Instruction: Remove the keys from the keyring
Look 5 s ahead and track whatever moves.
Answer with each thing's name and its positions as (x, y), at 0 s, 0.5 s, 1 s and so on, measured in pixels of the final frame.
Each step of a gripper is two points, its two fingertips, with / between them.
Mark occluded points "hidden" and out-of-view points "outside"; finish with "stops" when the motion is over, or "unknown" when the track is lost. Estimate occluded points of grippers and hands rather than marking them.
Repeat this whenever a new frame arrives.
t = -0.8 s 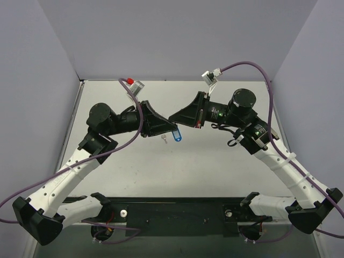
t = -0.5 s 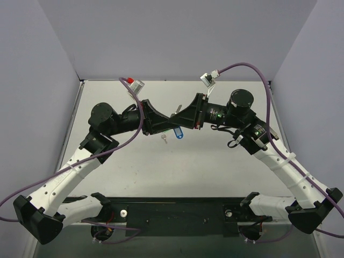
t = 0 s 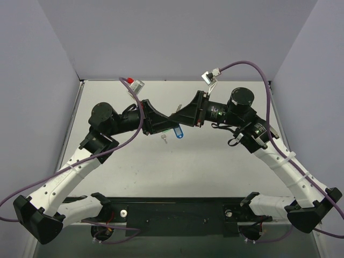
blue key tag with keyring: (178, 130) (177, 130) (178, 128) (178, 128) (178, 127) (178, 124) (176, 131) (173, 162) stops
silver key: (176, 111) (175, 114) (177, 111) (177, 111) (179, 110) (181, 110) (181, 110) (184, 113) (193, 126) (202, 140) hidden
robot's left gripper: (178, 123)/(178, 123) (177, 123)/(177, 123) (177, 121)/(177, 121) (178, 121)/(178, 121) (178, 120)/(178, 120) (177, 117)/(177, 117) (174, 114)/(174, 113) (163, 115)/(168, 116) (149, 134)/(159, 134) (130, 147)/(143, 147) (121, 150)/(133, 150)
robot's right gripper: (169, 117)/(171, 117) (169, 111)/(170, 111) (170, 112)/(170, 113) (171, 112)/(171, 112) (174, 111)/(175, 111) (175, 108)/(175, 108) (175, 109)/(175, 110) (177, 111)/(177, 111) (192, 125)/(193, 125) (202, 142)/(203, 142) (199, 147)/(200, 147)

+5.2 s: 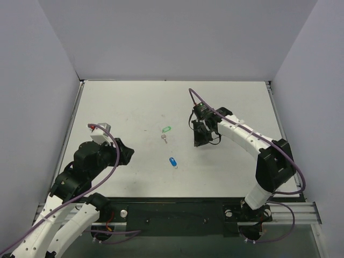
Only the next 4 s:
robot's right gripper: (195, 145)/(197, 145) (183, 141)/(198, 142) (179, 125)/(196, 125) (208, 126)/(228, 126) (234, 136)/(257, 141) (243, 142)/(263, 148) (245, 137)/(263, 145) (241, 135)/(260, 141) (241, 135)/(260, 141)

